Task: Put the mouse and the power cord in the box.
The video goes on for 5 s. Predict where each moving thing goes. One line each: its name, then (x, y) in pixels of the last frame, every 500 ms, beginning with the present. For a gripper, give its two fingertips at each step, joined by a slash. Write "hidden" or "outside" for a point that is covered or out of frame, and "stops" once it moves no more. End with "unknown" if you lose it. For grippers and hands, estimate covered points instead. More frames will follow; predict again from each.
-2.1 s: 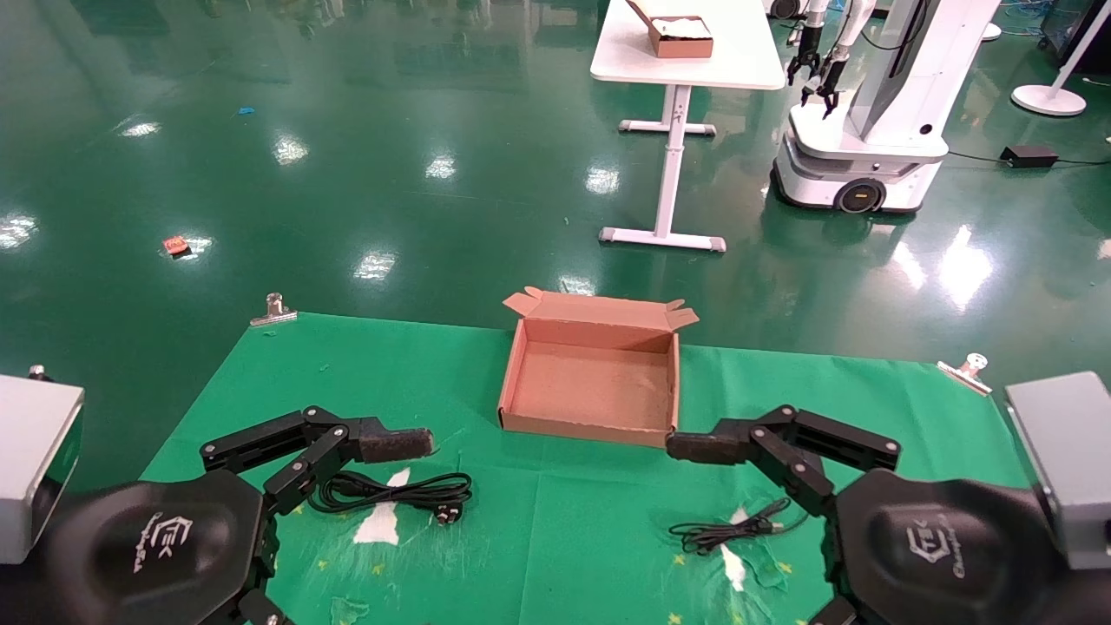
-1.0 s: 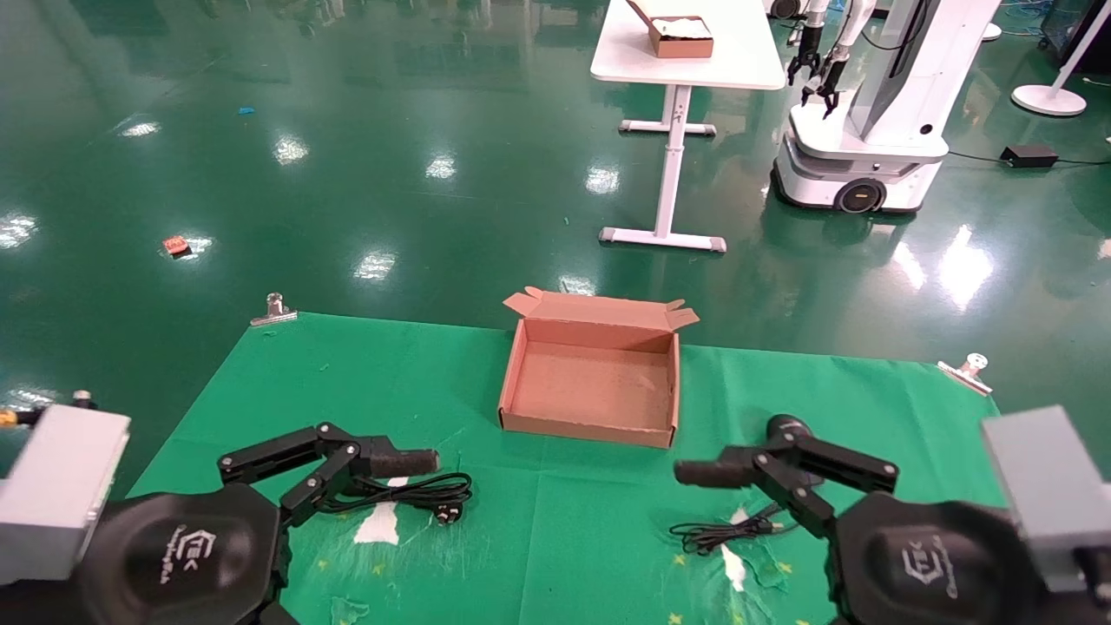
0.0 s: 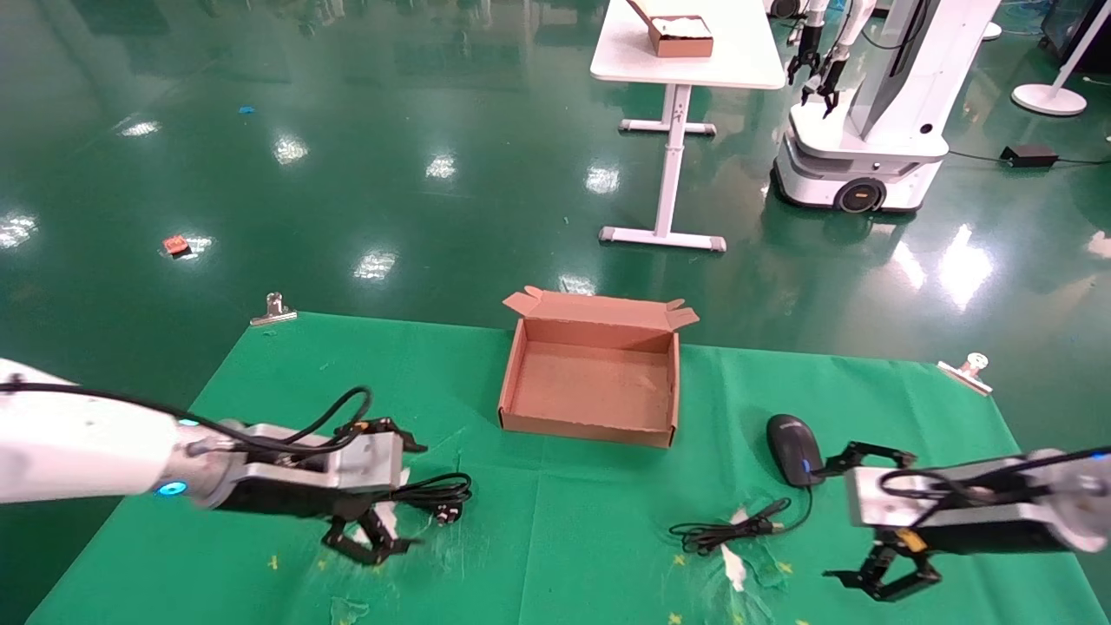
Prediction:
black wired mouse: (795, 450) (795, 450) (795, 450) (795, 450) (795, 450) (795, 449) (795, 447) (797, 437) (783, 391) (653, 334) (555, 370)
black coiled power cord: (392, 495) (392, 495) (392, 495) (392, 495) (392, 495) (393, 495) (397, 494) (398, 466) (398, 324) (470, 179) (533, 186)
robot's left gripper: (420, 533)/(427, 461) (396, 512)/(404, 447) (386, 512)/(395, 448) (386, 516)/(396, 452) (387, 515)/(397, 455) (392, 507)/(399, 464) (397, 494)/(399, 477) (398, 462)/(398, 453) (399, 333)/(397, 325) (477, 196)/(472, 188) (531, 210)/(527, 201)
robot's right gripper: (816, 547)/(810, 472) (794, 543)/(781, 473) (778, 542)/(761, 474) (775, 534)/(758, 468) (773, 530)/(758, 468) (767, 521)/(757, 480) (762, 508)/(758, 493) (774, 462)/(774, 458) (815, 302)/(815, 298) (685, 227)/(685, 223) (631, 306)/(632, 303)

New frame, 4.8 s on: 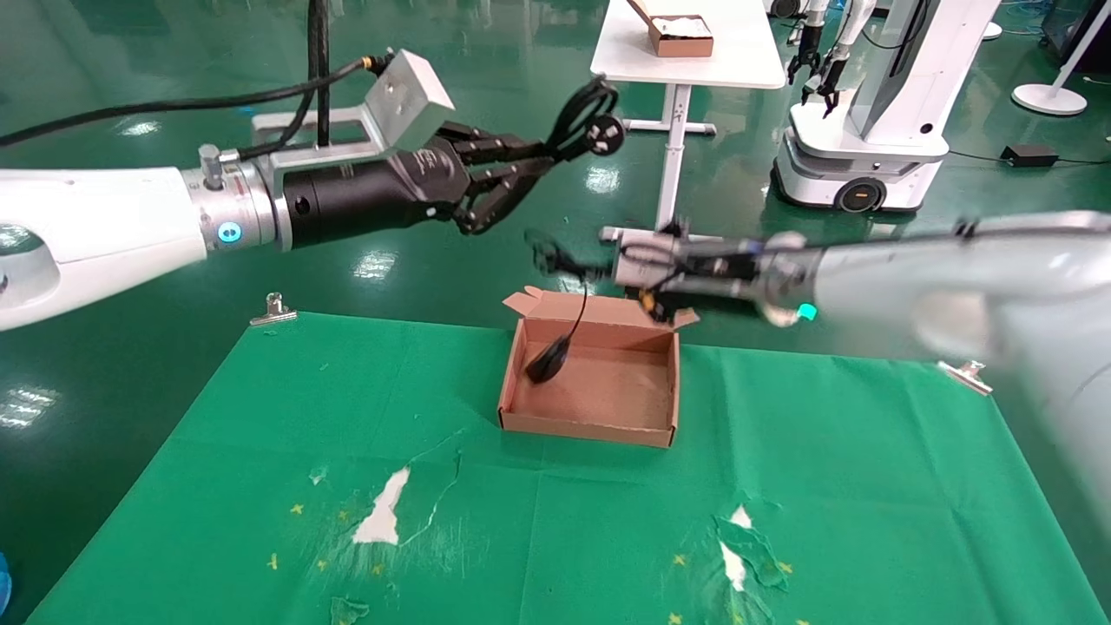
black wired mouse: (549, 361) (564, 384) (576, 385) (575, 387) (575, 387) (572, 375) stops
black coiled power cord: (543, 154) (517, 234) (554, 264) (608, 339) (594, 345) (589, 377) (587, 396) stops
robot's left gripper: (527, 186)/(523, 177) (518, 245)/(515, 236) (548, 277)/(545, 268) (595, 338)/(592, 330) (596, 351)/(592, 344) (592, 351)/(585, 341) (592, 369)/(573, 343) (574, 387)/(539, 338) (527, 425)/(492, 350) (453, 547)/(438, 421) outside/(413, 478)
robot's right gripper: (631, 274)/(632, 270) (639, 327)/(640, 324) (642, 337)/(645, 329) (708, 269)/(719, 238) (733, 263)/(752, 203) (734, 268)/(756, 197) (713, 276)/(743, 205) (693, 300)/(729, 227) (681, 358)/(715, 274) (675, 499)/(695, 380) outside/(684, 468)

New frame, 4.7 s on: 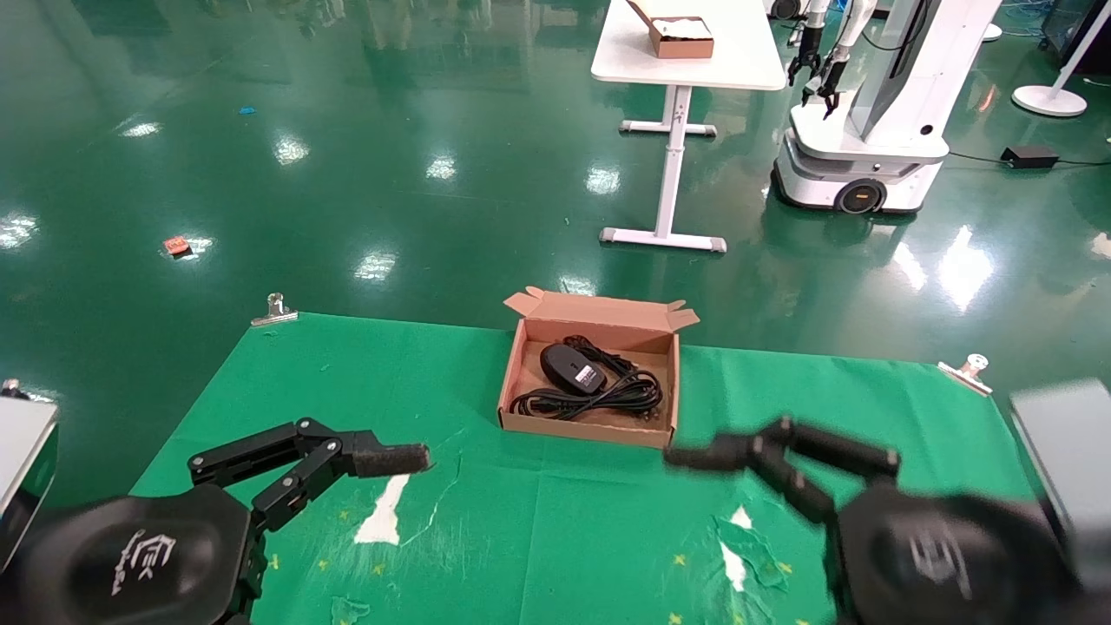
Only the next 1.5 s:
robot's left gripper: (424, 610)/(421, 459) outside/(414, 474) (417, 623)/(416, 468) (417, 622)/(417, 467)
robot's right gripper: (677, 579)/(687, 435) (679, 620)/(685, 462) (678, 603)/(686, 451) (678, 598)/(687, 448)

